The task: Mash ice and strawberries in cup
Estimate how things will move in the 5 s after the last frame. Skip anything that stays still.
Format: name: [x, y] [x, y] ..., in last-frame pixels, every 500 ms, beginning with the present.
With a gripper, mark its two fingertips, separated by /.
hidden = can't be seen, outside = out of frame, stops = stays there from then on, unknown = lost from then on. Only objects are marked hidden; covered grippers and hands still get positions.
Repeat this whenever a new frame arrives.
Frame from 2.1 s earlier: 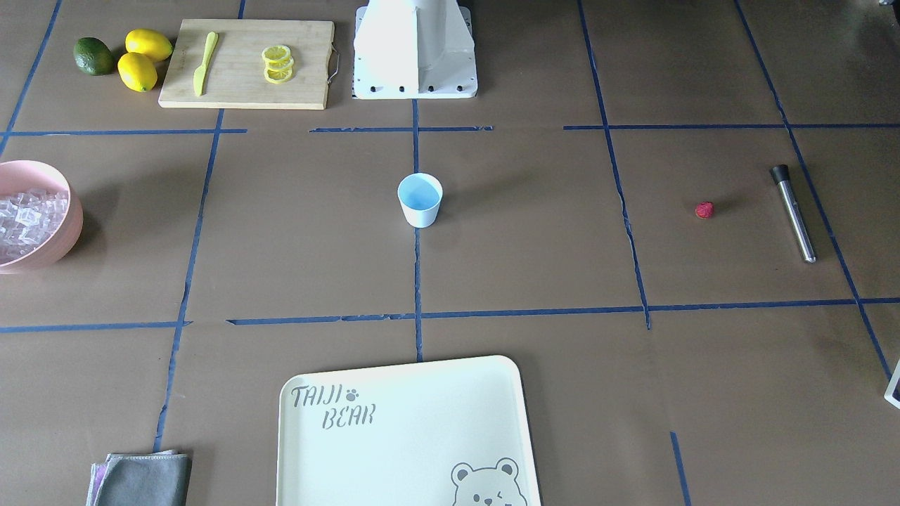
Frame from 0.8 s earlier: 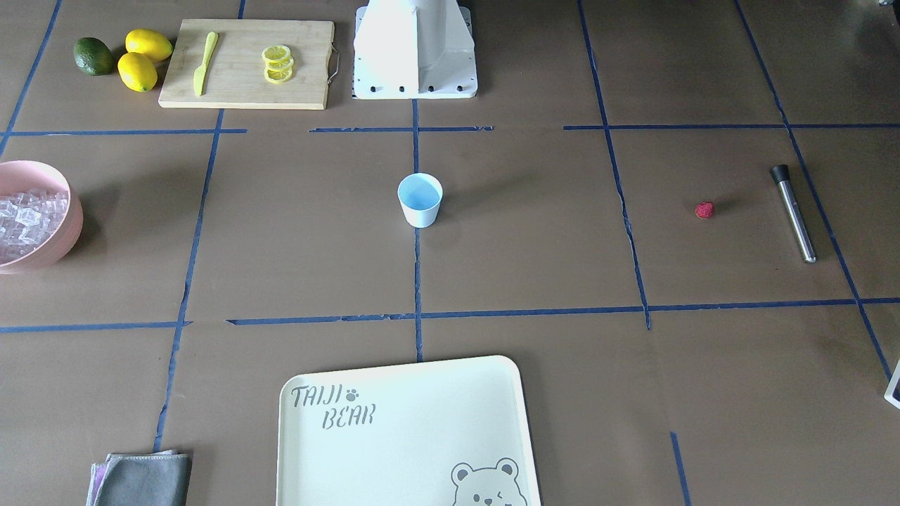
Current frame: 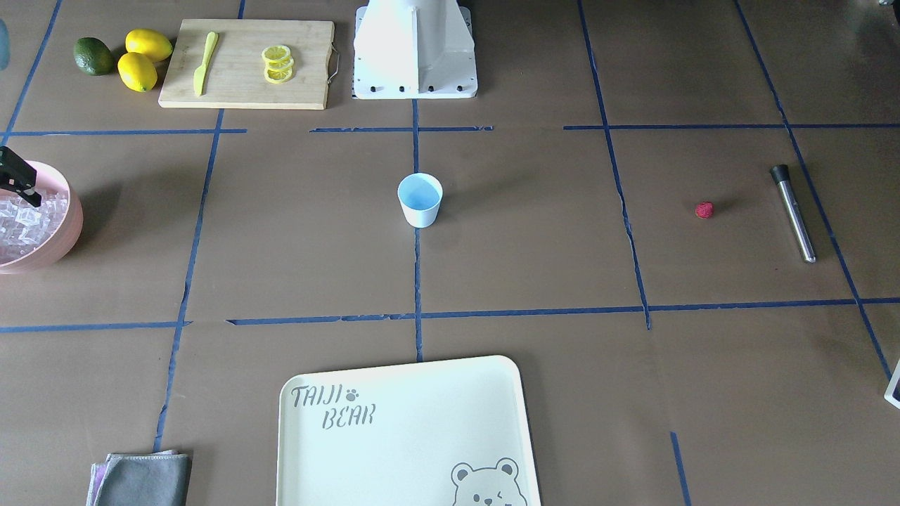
clear ice cube: [28, 216] [28, 216] [28, 216] [28, 216] [28, 216] [29, 215] [33, 212] [36, 209] [117, 208] [258, 207] [340, 191]
robot's right gripper: [36, 203]/outside [46, 208]/outside [48, 211]/[2, 221] [54, 210]/[11, 220] [53, 210]/[16, 219] [47, 211]/[19, 217] [40, 210]/[26, 213] [41, 204]/[27, 208] [111, 217]/[97, 220] [264, 208]/[250, 210] [383, 179]/[370, 180]

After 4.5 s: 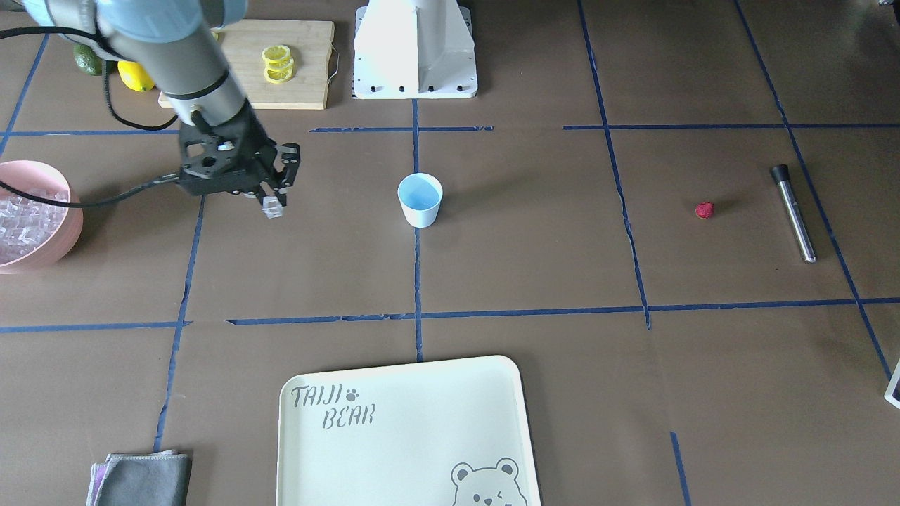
clear ice cube: [271, 207] [347, 190] [416, 174] hidden hidden hidden hidden hidden hidden hidden hidden
robot's right gripper: [278, 205]/[264, 207] [391, 177]/[378, 178] [432, 179]/[420, 179] [424, 184]/[412, 184] [440, 177]/[394, 177] [375, 184]/[320, 187] [183, 197]/[118, 210] [59, 188]/outside [38, 205]/outside [30, 209]/outside [27, 206]/outside

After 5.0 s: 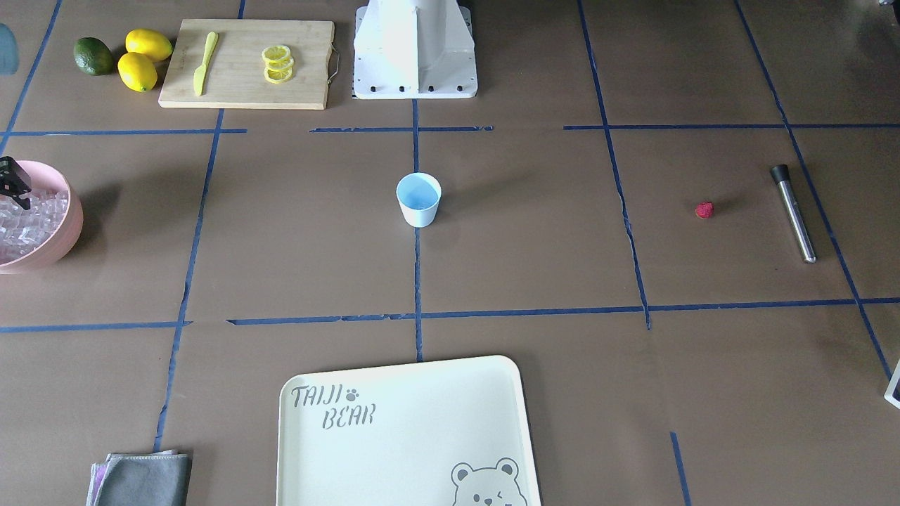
clear ice cube: [7, 211] [7, 211] [14, 211] [105, 212] [199, 211] [314, 191] [406, 177] [413, 184] hidden hidden hidden
robot's right gripper: [27, 206]/outside [23, 207]/outside [21, 206]/[5, 209] [62, 201]/[46, 206] [222, 214]/[206, 217] [355, 189]/[340, 190] [417, 181]/[403, 181] [420, 183]/[406, 183] [435, 179]/[395, 180] [413, 190]/[359, 193] [273, 223]/[212, 233]

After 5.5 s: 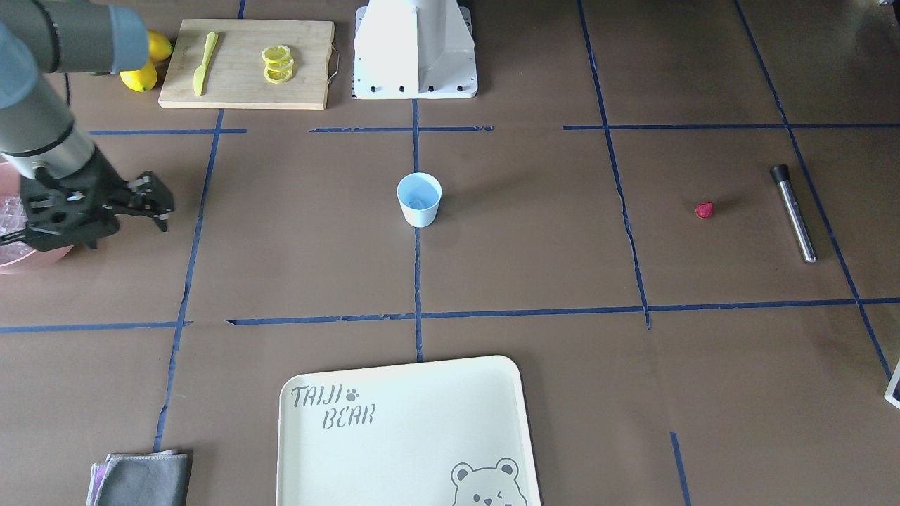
clear ice cube: [3, 231] [3, 231] [3, 231] [3, 231] [6, 232] [29, 238] [53, 245] [86, 249] [197, 227] [307, 206] [410, 186]
robot's right gripper: [99, 227]/[32, 245] [34, 212]/outside [11, 219]/outside [9, 223]/outside [9, 224]/outside [4, 227]/outside [15, 225]/outside [97, 246]/[82, 250] [256, 237]/[242, 240] [364, 199]/[351, 200] [417, 189]/[404, 189]

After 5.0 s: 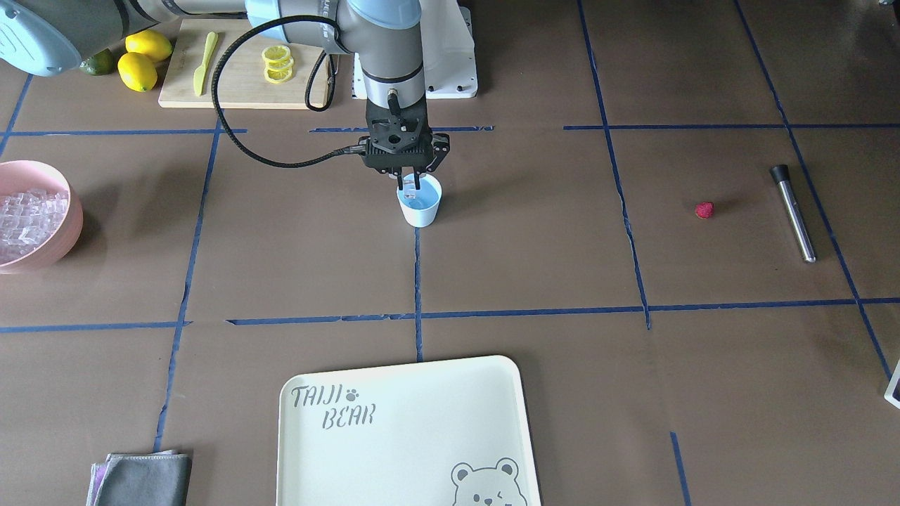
clear ice cube: [409, 186] [414, 192] [418, 198] stops
robot's left gripper: outside outside outside outside outside outside outside outside [884, 204]/[833, 197] [795, 209]/[749, 206] [741, 208]/[697, 206]
robot's right gripper: [415, 189]/[403, 189] [422, 186]/[410, 186] [433, 186]/[400, 186] [429, 196]/[376, 196] [319, 233]/[257, 240] [115, 239]/[44, 258] outside outside outside stops

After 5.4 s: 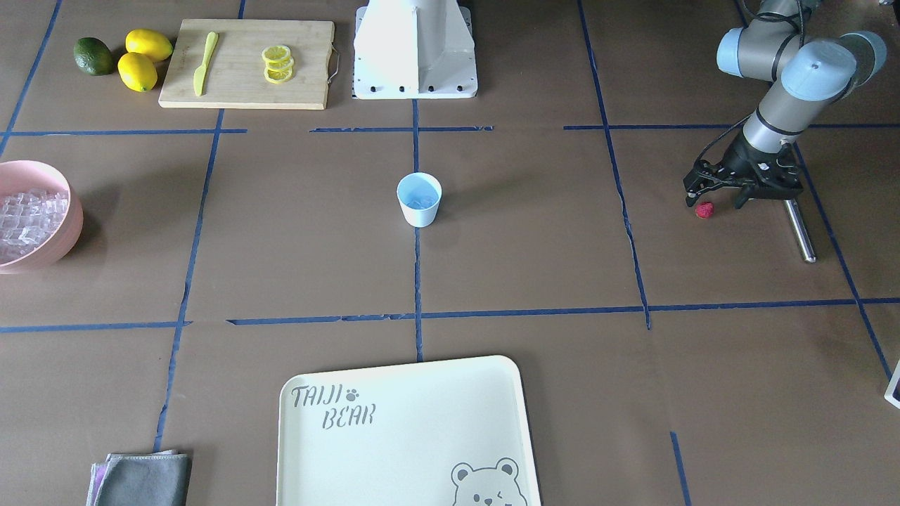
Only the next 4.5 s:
red strawberry: [705, 209] [705, 210] [706, 211] [703, 211] [681, 221] [611, 209] [534, 194] [457, 178] [433, 190] [420, 206]
robot's left gripper: [728, 206]/[687, 204] [714, 209]/[693, 208] [710, 210]/[694, 210] [707, 210]/[692, 209] [690, 218]/[675, 217] [627, 231]/[609, 230] [507, 199]/[490, 199] [458, 177]/[441, 177] [431, 183]/[414, 184] [443, 181]/[402, 184]

